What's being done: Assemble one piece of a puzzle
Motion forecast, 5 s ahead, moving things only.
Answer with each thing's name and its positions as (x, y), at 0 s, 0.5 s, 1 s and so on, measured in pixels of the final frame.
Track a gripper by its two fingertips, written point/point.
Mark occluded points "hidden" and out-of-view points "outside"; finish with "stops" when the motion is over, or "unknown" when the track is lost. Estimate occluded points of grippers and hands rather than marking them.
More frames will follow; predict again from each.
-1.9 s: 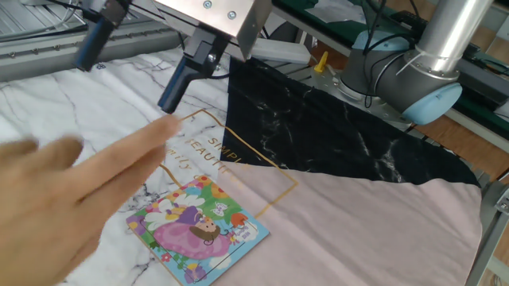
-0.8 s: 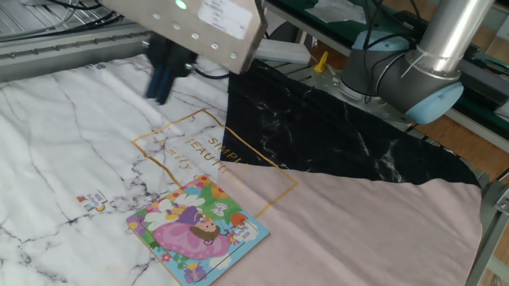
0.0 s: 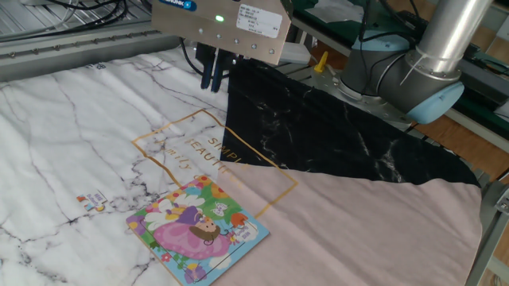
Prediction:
gripper: (211, 81)/(205, 79) (221, 71)/(216, 70) (227, 66)/(222, 65) (177, 84)/(172, 83) (106, 113)/(100, 111) (98, 113)/(93, 111) (111, 106)/(106, 105) (103, 124)/(98, 123) (71, 162)/(66, 161) (56, 176)/(42, 170) (65, 175)/(51, 168)

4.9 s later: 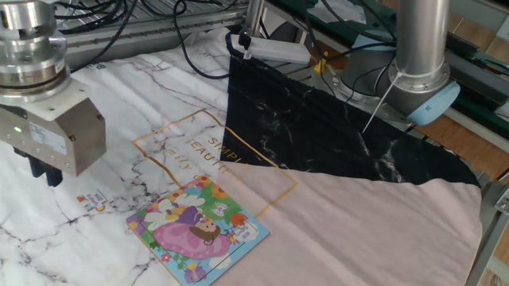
gripper: (54, 176)/(40, 169) (78, 170)/(63, 164) (78, 168)/(62, 165) (54, 164)/(48, 163) (57, 168)/(38, 169) (66, 177)/(27, 184) (55, 192)/(36, 196) (83, 192)/(47, 201) (91, 192)/(56, 202) (91, 192)/(56, 203) (102, 189)/(69, 200)

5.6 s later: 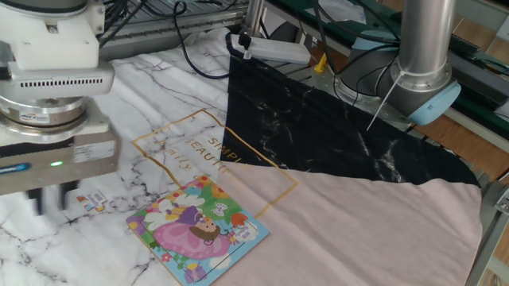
gripper: (58, 203)/(39, 208) (21, 201)/(0, 204) (37, 194)/(17, 198) (50, 196)/(31, 200) (51, 200)/(32, 204) (68, 202)/(50, 208) (84, 192)/(67, 198) (88, 189)/(72, 195) (79, 190)/(62, 196) (72, 194)/(54, 199) (67, 194)/(49, 199)

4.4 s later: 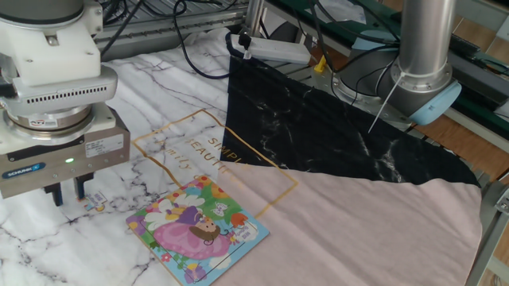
gripper: (74, 193)/(56, 198) (68, 194)/(50, 200) (70, 194)/(52, 199) (71, 190)/(54, 195) (84, 177)/(66, 182) (96, 173)/(79, 177) (102, 181)/(78, 187) (104, 182)/(71, 192) (101, 184)/(69, 195) (94, 189)/(79, 195) (100, 191)/(78, 200)

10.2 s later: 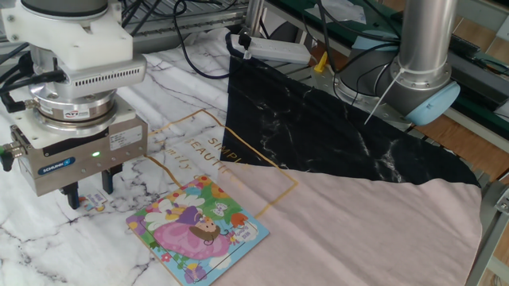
small colorful puzzle piece: (92, 202) (93, 202) (93, 203) (93, 201) (92, 198) (91, 189) (93, 182) (102, 182) (116, 186) (131, 190) (146, 198)
gripper: (104, 189)/(73, 202) (96, 192)/(81, 199) (97, 193)/(81, 199) (92, 194)/(87, 196) (91, 190)/(86, 192) (90, 181)/(85, 183) (92, 171)/(87, 172) (103, 172)/(97, 173) (123, 175)/(118, 175) (140, 182)/(135, 181) (157, 190)/(152, 189)

